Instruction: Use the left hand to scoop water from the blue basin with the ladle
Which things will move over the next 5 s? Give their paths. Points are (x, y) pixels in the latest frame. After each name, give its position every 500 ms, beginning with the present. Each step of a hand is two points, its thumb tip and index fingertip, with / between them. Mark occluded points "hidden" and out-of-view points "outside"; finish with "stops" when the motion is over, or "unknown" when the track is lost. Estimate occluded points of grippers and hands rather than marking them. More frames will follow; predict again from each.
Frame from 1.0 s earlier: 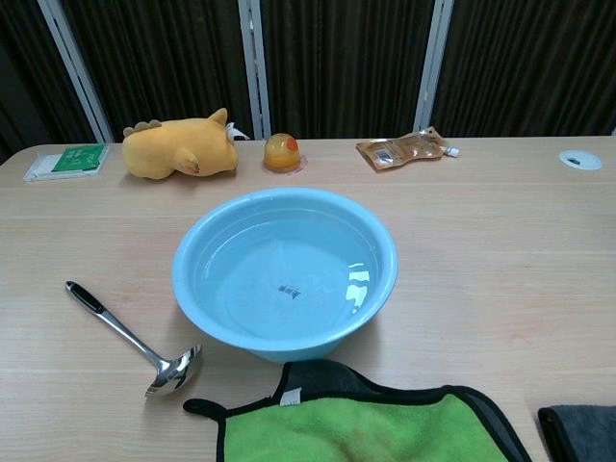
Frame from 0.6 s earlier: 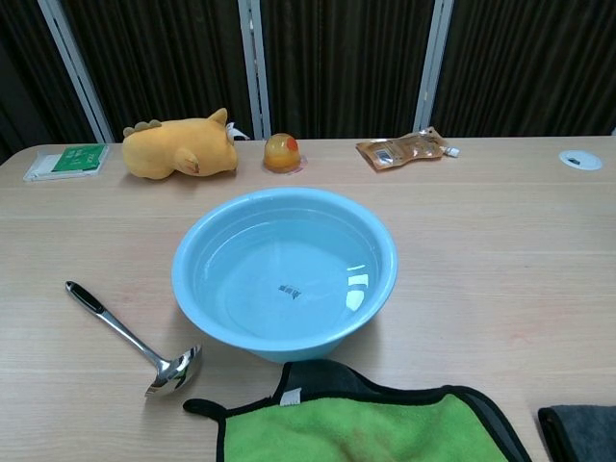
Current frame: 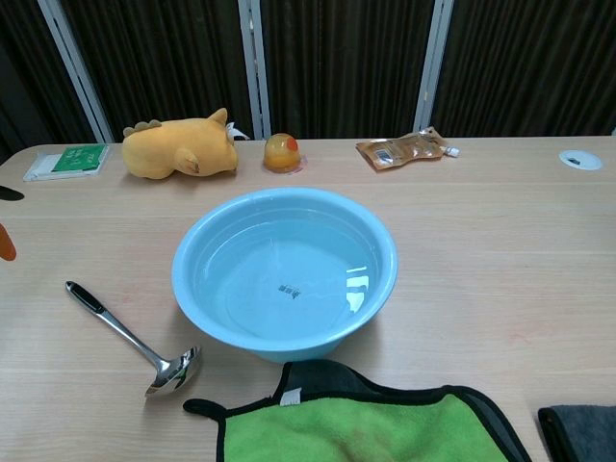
steel ladle with black handle: (141, 346) (141, 346) (141, 346) (141, 346) (141, 346) (160, 351) (139, 357) (133, 342) (161, 275) (226, 248) (269, 264)
left robot hand: (0, 281)/(13, 258) (48, 322)/(59, 306) (90, 321)/(98, 307) (108, 328)/(115, 315) (115, 331)/(121, 319) (114, 330)/(117, 321) (70, 332)/(76, 324) (60, 301)/(68, 293) (98, 240)/(106, 233) (172, 222)/(178, 216) (222, 242)/(228, 236)

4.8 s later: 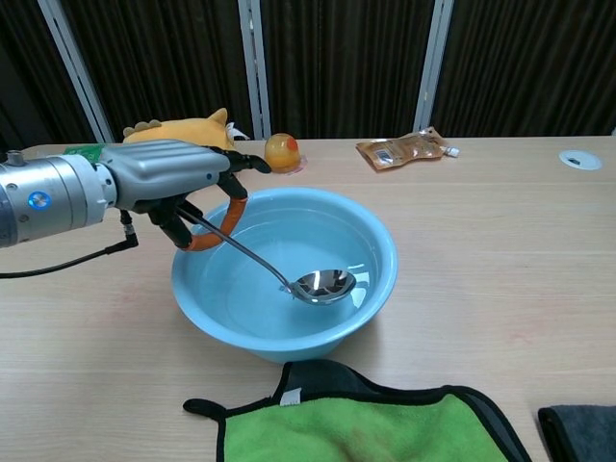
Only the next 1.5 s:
steel ladle with black handle: (267, 262) (271, 267) (243, 239) (219, 217)
left robot hand: (218, 238)/(224, 232) (227, 248)/(233, 242) (192, 216)/(198, 209) (164, 191)/(169, 183)

